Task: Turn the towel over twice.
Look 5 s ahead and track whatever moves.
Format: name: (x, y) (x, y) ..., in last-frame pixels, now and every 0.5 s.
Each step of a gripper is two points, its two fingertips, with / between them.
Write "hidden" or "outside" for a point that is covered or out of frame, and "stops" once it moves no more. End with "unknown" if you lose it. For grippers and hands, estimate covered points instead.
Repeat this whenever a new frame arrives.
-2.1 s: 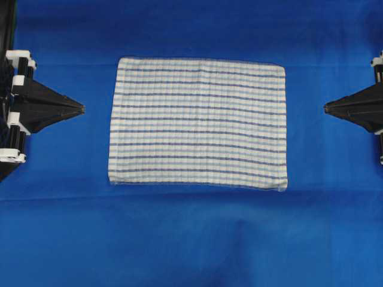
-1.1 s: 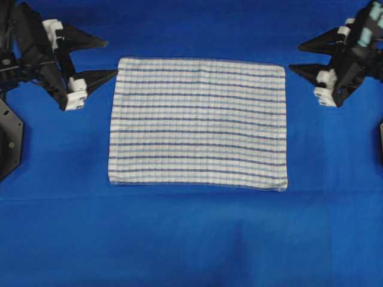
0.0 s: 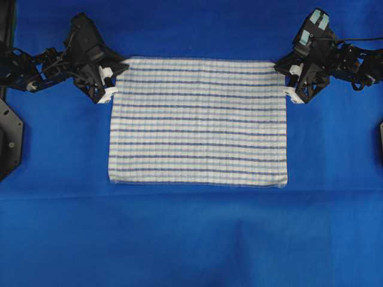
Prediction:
white towel with blue stripes: (198, 122) (200, 113) (202, 84) (202, 46) (203, 9) (208, 20) (205, 64) (203, 96) (202, 110) (202, 114) (202, 119)
robot's left gripper: (123, 56)/(128, 63) (129, 52)/(130, 55) (127, 9)/(130, 12) outside outside outside (113, 66)/(114, 71) (116, 127)/(115, 131) (119, 156)/(118, 160) (121, 157)/(120, 162) (123, 141)/(117, 179)
robot's right gripper: (277, 72)/(282, 63) (277, 69)/(282, 59) (287, 17)/(295, 7) outside outside outside (298, 71)/(302, 58) (294, 136)/(295, 122) (289, 163)/(289, 150) (288, 165)/(288, 152) (286, 175)/(287, 140)

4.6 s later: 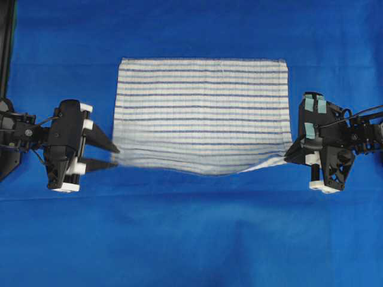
white towel with blue stripes: (202, 115) (202, 120) (202, 122) (202, 122) (202, 122) (202, 122) (202, 121) (202, 120) (202, 106) (203, 52) (202, 14)
robot's left gripper: (121, 151)/(119, 168) (124, 136)/(118, 175) (108, 100)/(105, 144) (102, 95)/(100, 139) (115, 65)/(122, 104) (123, 52)/(135, 85) (127, 55)/(139, 82) (129, 66)/(130, 69) (131, 46)/(133, 49) outside outside
robot's right gripper: (288, 166)/(288, 151) (287, 173)/(287, 136) (301, 132)/(302, 89) (299, 124)/(302, 82) (285, 89)/(298, 55) (276, 78)/(291, 50) (276, 78)/(291, 53) (280, 71)/(286, 61) (277, 54)/(284, 44) outside outside

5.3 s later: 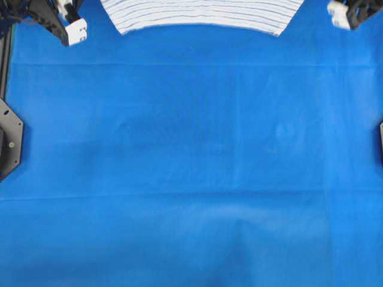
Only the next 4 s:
white towel with blue stripes: (202, 5) (203, 51) (203, 89) (198, 110) (197, 114) (196, 120) stops
robot's left gripper: outside (118, 37)/(119, 41) (124, 118)/(124, 121) (120, 151)/(119, 155) (118, 158)/(117, 166) (124, 156)/(113, 191) (125, 156)/(114, 193) (101, 121)/(92, 164) (67, 101)/(62, 145)
robot's right gripper: outside (296, 58)/(302, 43) (292, 126)/(295, 112) (283, 163)/(285, 149) (277, 177)/(278, 163) (279, 197)/(279, 161) (278, 193)/(277, 156) (299, 153)/(300, 110) (337, 131)/(340, 87)

